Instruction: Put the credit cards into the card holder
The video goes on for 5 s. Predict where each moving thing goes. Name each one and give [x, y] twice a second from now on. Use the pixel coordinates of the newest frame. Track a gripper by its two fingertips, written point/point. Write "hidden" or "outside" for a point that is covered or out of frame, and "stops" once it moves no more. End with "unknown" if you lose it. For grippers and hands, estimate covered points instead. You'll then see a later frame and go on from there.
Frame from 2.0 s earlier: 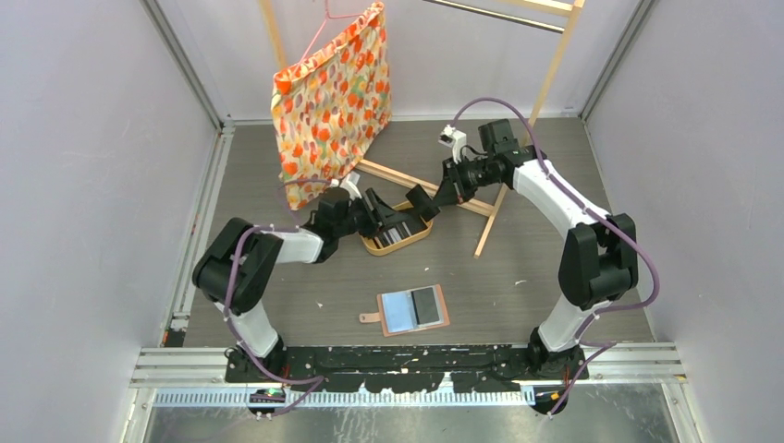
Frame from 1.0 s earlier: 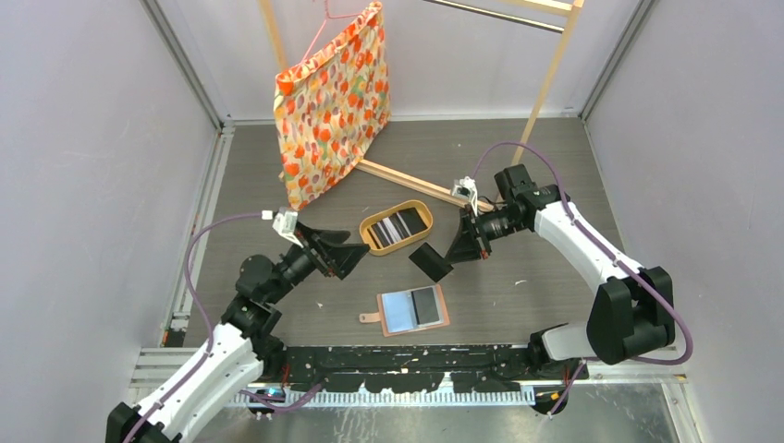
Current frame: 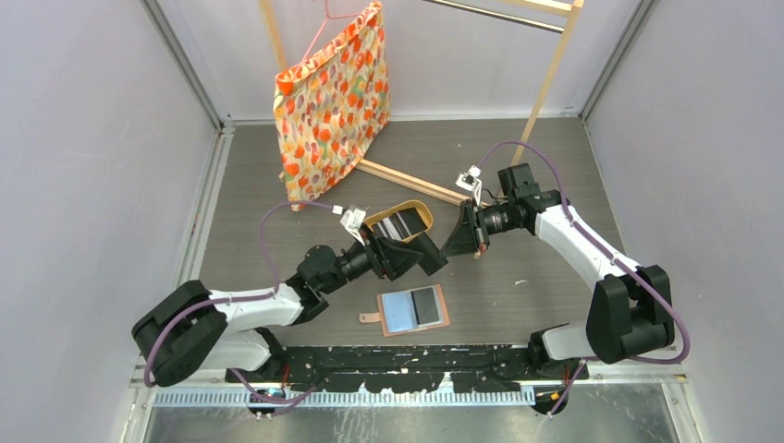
black credit card: [428, 255] [427, 259] [427, 272] [428, 285] [427, 288] [425, 292] [424, 295] [424, 298] [419, 299] [420, 304] [417, 311]
robot's left gripper: [412, 246]/[422, 254] [419, 253]/[419, 253] [427, 270]/[427, 270] [427, 277]/[427, 277] [427, 277]/[428, 277] [400, 262]/[409, 266] [383, 288]/[385, 288] [394, 299]/[395, 299] [392, 306]/[392, 306] stops
robot's right gripper: [440, 253]/[440, 253] [441, 261]/[441, 252] [437, 274]/[436, 266] [434, 268]/[434, 268] [430, 273]/[430, 272] [428, 275]/[428, 275] [425, 272]/[425, 272] [428, 286]/[428, 286] [423, 288]/[423, 288] [425, 293]/[425, 293] [421, 302]/[421, 302]

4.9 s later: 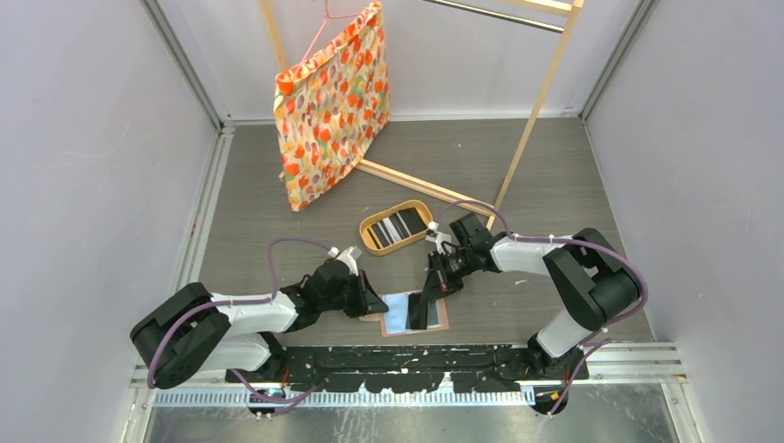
black credit card: [418, 311] [410, 311] [404, 311] [401, 313] [403, 314] [407, 315] [409, 315] hidden hidden hidden hidden
robot's left gripper: [387, 308]/[387, 307] [386, 308]/[387, 308] [384, 309]/[385, 309] [377, 312]/[378, 311] [377, 311]/[378, 311] [380, 305]/[381, 305] [413, 319]/[416, 319] [428, 312]/[431, 312] [426, 312]/[429, 312] [415, 316]/[418, 316] [409, 314]/[413, 313]
robot's right gripper: [421, 301]/[421, 301] [413, 300]/[413, 300] [409, 301]/[409, 301] [404, 302]/[405, 302] [395, 303]/[401, 303] [399, 305]/[407, 302] [399, 304]/[407, 302] [398, 304]/[407, 302] [398, 304]/[407, 302] [398, 304]/[408, 302] [402, 304]/[414, 299]

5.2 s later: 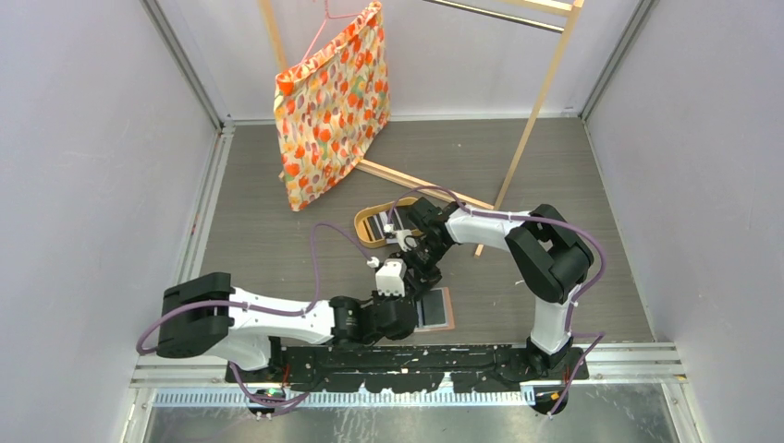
robot's left gripper: [410, 313]/[417, 314] [431, 313]/[437, 314] [418, 314]/[423, 314] [416, 311]/[422, 311] [410, 307]/[416, 307] [381, 290]/[398, 294] [383, 289]/[398, 290] [392, 294]/[398, 294] stops
robot's right gripper: [402, 305]/[416, 299] [402, 305]/[416, 299] [402, 303]/[416, 296] [409, 302]/[422, 292] [414, 301]/[424, 290] [430, 278]/[432, 270] [430, 303]/[430, 303] [421, 298]/[421, 298] stops

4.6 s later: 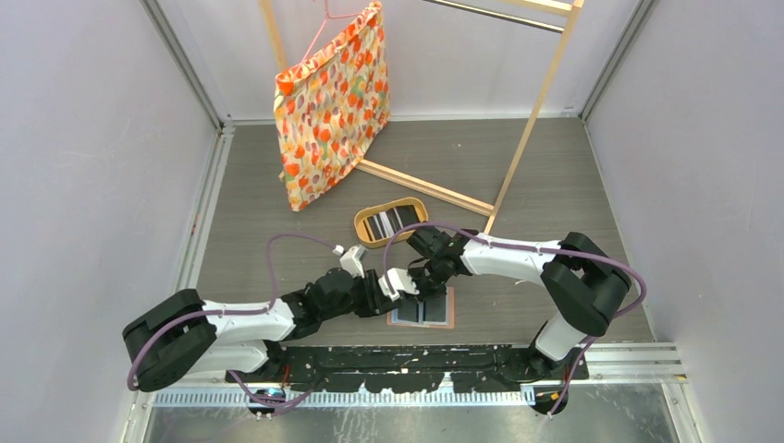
robot's left gripper: [393, 302]/[400, 301] [393, 300]/[400, 300] [394, 305]/[400, 304] [398, 307]/[402, 307] [405, 305]/[405, 305] [406, 299]/[406, 299] [426, 304]/[432, 304] [444, 313]/[460, 314] [418, 287]/[441, 299] [362, 246]/[392, 253] [385, 230]/[407, 232]
robot's right gripper: [418, 301]/[418, 301] [418, 301]/[418, 301] [418, 301]/[418, 301] [418, 301]/[418, 301] [425, 304]/[421, 297] [449, 284]/[446, 275] [452, 279]/[450, 269] [454, 277]/[452, 266] [455, 276]/[453, 265] [455, 270]/[457, 253] [455, 261]/[461, 245]

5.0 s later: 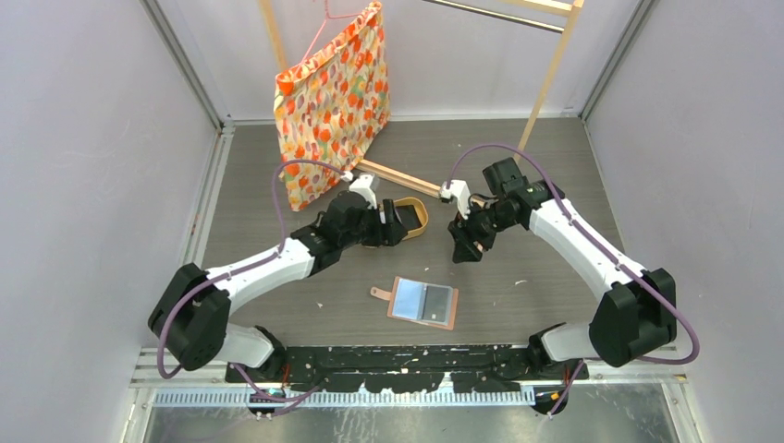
robot's left gripper: [385, 229]/[406, 230] [355, 210]/[376, 209] [348, 217]/[369, 216] [349, 227]/[369, 225] [354, 224]/[373, 222] [356, 229]/[374, 227] [358, 231]/[375, 228] [358, 232]/[375, 229] [359, 232]/[376, 229] [363, 234]/[379, 229] [377, 218]/[387, 212]
robot's right gripper: [454, 259]/[461, 244] [421, 231]/[432, 219] [410, 200]/[429, 175] [391, 224]/[407, 213] [393, 210]/[406, 204] [397, 217]/[408, 212] [399, 219]/[410, 214] [401, 221]/[411, 216] [402, 221]/[412, 216] stops

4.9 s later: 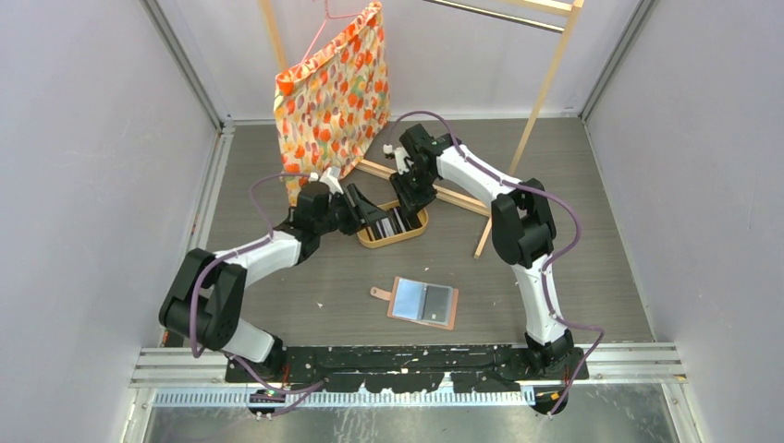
black credit card: [408, 218] [408, 218] [408, 218] [408, 218] [408, 218] [408, 218] [405, 219] [394, 253] [388, 286] [399, 284] [408, 279]
robot's left gripper: [376, 220]/[386, 214] [386, 210]/[393, 203] [396, 210]/[401, 204] [399, 211]/[404, 207] [405, 209]/[406, 208] [406, 208]/[406, 208] [405, 192]/[405, 192] [392, 247]/[392, 247] [386, 277]/[386, 277] [397, 278]/[397, 278] [415, 278]/[415, 278]
robot's right gripper: [406, 216]/[416, 212] [407, 217]/[416, 213] [407, 217]/[416, 213] [407, 217]/[416, 213] [407, 217]/[415, 214] [411, 215]/[424, 205] [435, 249]/[440, 234] [450, 295]/[448, 290] [441, 302]/[440, 301] stops

